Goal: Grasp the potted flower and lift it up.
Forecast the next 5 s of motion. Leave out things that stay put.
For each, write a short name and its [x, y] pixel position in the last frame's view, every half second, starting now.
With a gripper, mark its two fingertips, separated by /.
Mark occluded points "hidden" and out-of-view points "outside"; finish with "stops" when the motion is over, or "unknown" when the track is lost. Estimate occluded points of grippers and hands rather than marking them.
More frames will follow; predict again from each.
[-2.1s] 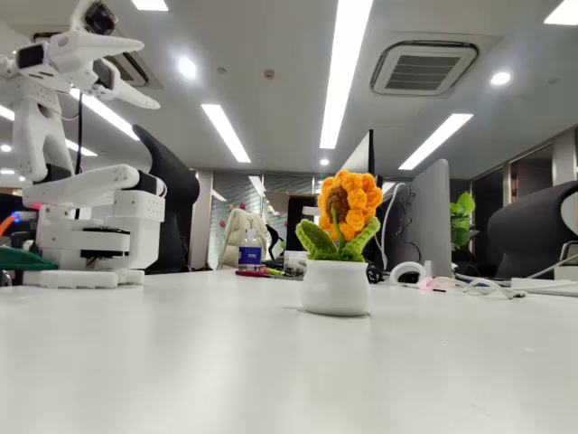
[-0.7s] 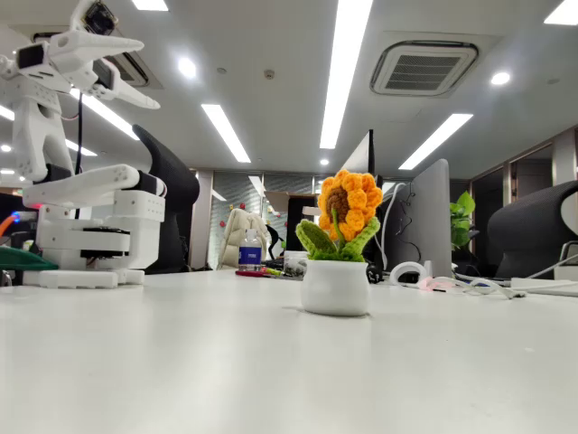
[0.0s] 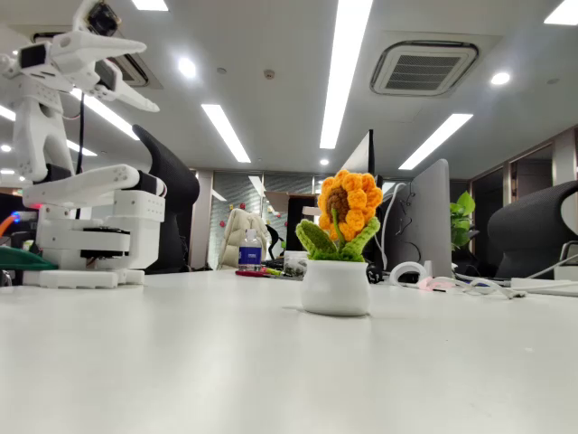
gripper: [142, 52]/[148, 119] [143, 55]/[149, 123] [142, 54]/[149, 124] [144, 56]/[151, 128] [160, 47]/[170, 126] [178, 30]/[191, 117] [196, 48]/[210, 131] [239, 88]/[239, 159] [289, 128]/[280, 193] [310, 160]/[306, 203] [303, 194]/[288, 223]

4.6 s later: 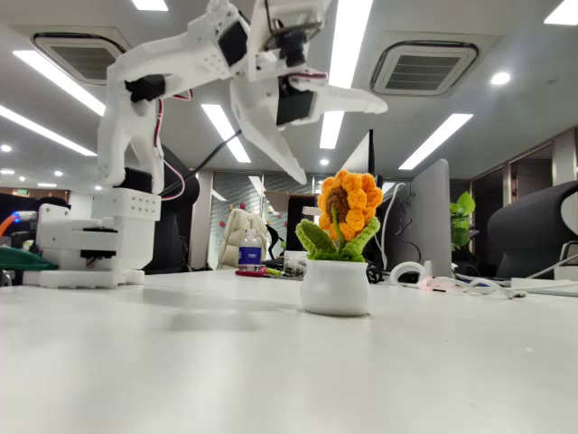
crocheted sunflower in white pot: [338, 243] [338, 243] [338, 243] [338, 243] [338, 243] [338, 243] [338, 243] [338, 243] [338, 243] [338, 243] [332, 232]
gripper: [308, 168]/[304, 207] [307, 190]/[292, 220] [309, 189]/[293, 219] [314, 192]/[292, 222] [320, 196]/[291, 226] [323, 206]/[291, 233] [323, 206]/[291, 233] [326, 207]/[292, 233] [325, 207]/[292, 233] [326, 220]/[301, 236] [327, 222]/[313, 231]

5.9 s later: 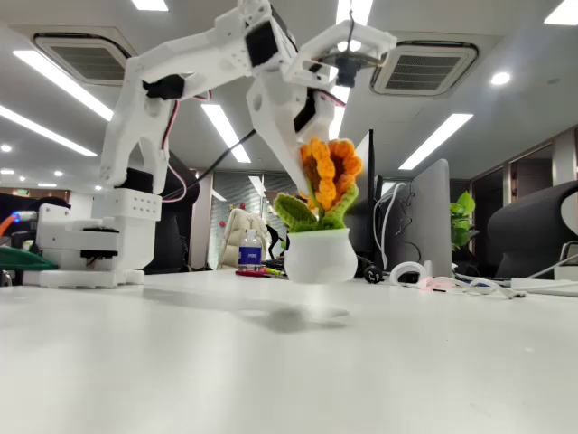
crocheted sunflower in white pot: [321, 212] [300, 140] [261, 89] [217, 73] [198, 65] [182, 55] [174, 50] [173, 53] [172, 57] stops
gripper: [318, 191]/[318, 191] [304, 117]/[304, 117] [243, 76]/[243, 76] [195, 67]/[195, 67] [176, 60]/[176, 60] [167, 50]/[167, 50] [157, 44]/[157, 44] [157, 48]/[157, 48] stops

